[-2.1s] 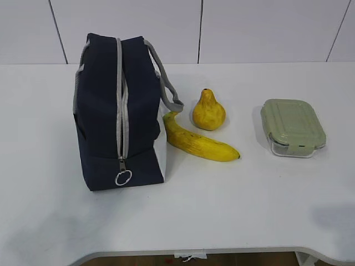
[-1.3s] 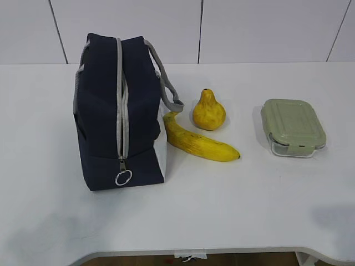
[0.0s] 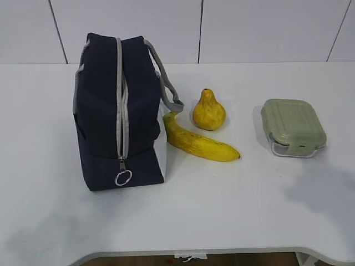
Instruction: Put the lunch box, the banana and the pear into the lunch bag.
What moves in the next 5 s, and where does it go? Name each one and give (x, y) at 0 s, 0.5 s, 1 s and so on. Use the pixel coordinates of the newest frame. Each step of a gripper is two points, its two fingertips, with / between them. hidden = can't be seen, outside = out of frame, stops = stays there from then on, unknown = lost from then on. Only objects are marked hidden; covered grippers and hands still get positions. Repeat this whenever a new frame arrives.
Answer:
robot's right gripper: outside outside outside outside outside outside outside (345, 109)/outside (324, 118)/(337, 133) (321, 113)/(332, 127) (314, 117)/(324, 133)

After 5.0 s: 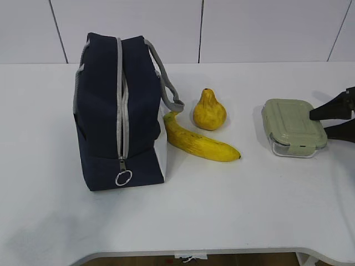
green-lidded lunch box: (293, 127) (293, 127) (290, 127) (288, 126) (284, 126) (284, 127) (287, 128) (284, 110) (276, 80) (258, 50) (204, 26)
robot's left gripper: outside outside outside outside outside outside outside outside outside outside (3, 112)/(16, 101)
robot's right gripper: (314, 117)/(324, 132) (313, 117)/(323, 132) (297, 119)/(307, 134) (296, 119)/(305, 132) (296, 119)/(304, 130) (297, 120)/(303, 131) (297, 120)/(304, 132) (307, 110)/(316, 123) (310, 75)/(319, 89) (272, 41)/(279, 57) (214, 5)/(221, 25)

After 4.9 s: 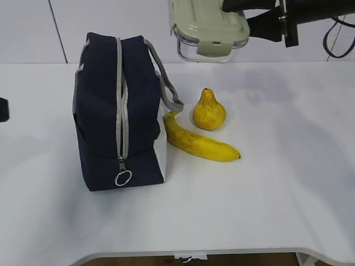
navy lunch bag: (121, 114) (121, 114) (121, 114) (120, 114) (119, 118) (117, 122) (116, 121) (114, 119) (113, 119) (114, 127) (114, 131)
green-lidded lunch box: (209, 27) (178, 25) (163, 22) (158, 21) (148, 35) (137, 52) (154, 74) (147, 82) (123, 94) (120, 121) (118, 135)
robot's left gripper: outside (48, 93)/(58, 80) (73, 63)/(83, 53) (88, 86)/(101, 80) (93, 98)/(94, 97) (88, 94)/(88, 93) (84, 87)/(85, 87) (88, 80)/(89, 80) (90, 82)/(91, 82) (80, 118)/(81, 118) (79, 125)/(80, 125)
robot's right gripper: (221, 9)/(228, 28) (191, 3)/(199, 24) outside/(184, 20) outside/(183, 19) (148, 6)/(160, 26) (152, 42)/(164, 57) (165, 62)/(178, 72) (158, 71)/(171, 81) (127, 84)/(143, 93) (128, 112)/(143, 119) (126, 123)/(141, 129)

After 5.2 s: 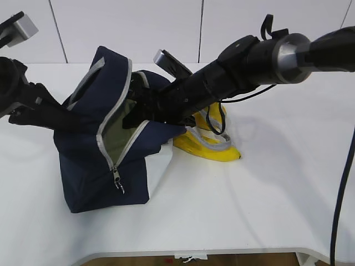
green-lidded lunch box: (118, 137) (117, 140) (117, 141) (116, 142) (114, 143) (112, 144) stops
yellow banana: (198, 142) (198, 142) (198, 142) (198, 142) (198, 142) (198, 142) (198, 142) (198, 142) (197, 145) (197, 151) (206, 154)
robot's left gripper: (79, 125)/(80, 125) (79, 126)/(79, 126) (79, 126)/(79, 126) (79, 127)/(79, 127) (78, 128)/(78, 128) (75, 131)/(76, 131) (75, 131)/(75, 131) (74, 132)/(75, 132) (74, 135)/(74, 135) stops
robot's right gripper: (127, 125)/(141, 131) (123, 125)/(142, 132) (141, 108)/(164, 109) (173, 77)/(198, 73) (216, 109)/(235, 94) (216, 132)/(229, 113) (207, 146)/(217, 127) (204, 154)/(214, 136) (201, 162)/(211, 146) (209, 168)/(214, 159) (212, 168)/(218, 160)

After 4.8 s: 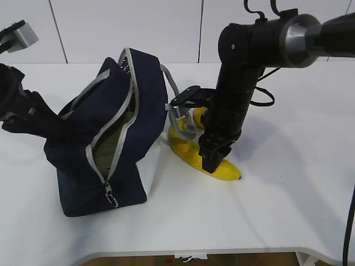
navy lunch bag: (108, 133) (108, 133) (103, 135) (104, 135) (108, 133) (113, 126) (114, 123) (114, 122) (114, 120) stops
green-lidded lunch box: (110, 145) (110, 145) (107, 147) (107, 148) (109, 147) (115, 145) stops
yellow banana: (199, 155) (214, 154) (231, 135) (270, 89) (262, 61) (182, 42) (124, 65) (128, 95) (115, 104) (103, 113) (103, 114)
yellow pear: (209, 112) (222, 114) (226, 115) stops
robot's left gripper: (74, 135)/(74, 135) (73, 135)/(74, 136) (73, 135)/(74, 135) (74, 135)/(74, 135) (80, 127)/(80, 127) (80, 100)/(80, 100) (75, 89)/(76, 89) (74, 81)/(75, 81) (73, 78)/(73, 78) stops
robot's right gripper: (211, 170)/(216, 162) (218, 163)/(225, 155) (240, 156)/(248, 146) (275, 109)/(285, 98) (275, 83)/(288, 74) (169, 52)/(185, 56) (117, 71)/(131, 79) (120, 102)/(135, 108) (117, 95)/(138, 103) (163, 66)/(186, 65) (208, 76)/(231, 68)

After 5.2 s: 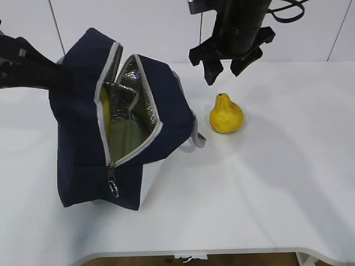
navy lunch bag: (114, 118) (113, 119) (112, 120) (111, 120) (108, 121) stops
yellow banana: (103, 114) (103, 116) (103, 117) (102, 118) (101, 120) (101, 122) (101, 122) (105, 118) (109, 112) stops
yellow pear: (226, 115) (226, 115) (226, 115) (216, 99) (193, 62) (167, 39) (129, 70) (118, 110) (113, 152) stops
robot's left gripper: (72, 79)/(73, 79) (72, 83)/(72, 83) (72, 85)/(72, 85) (71, 85)/(72, 85) (66, 88)/(67, 88) (65, 87)/(65, 87) (65, 86)/(65, 86) (66, 83)/(66, 83) stops
robot's right gripper: (211, 83)/(233, 75) (211, 100)/(231, 91) (216, 104)/(237, 97) (220, 106)/(231, 102) (215, 62)/(227, 59) (163, 5)/(177, 8) (134, 48)/(147, 52) (112, 82)/(132, 85) (134, 74)/(163, 72) (147, 85)/(175, 81) (159, 88)/(166, 87)

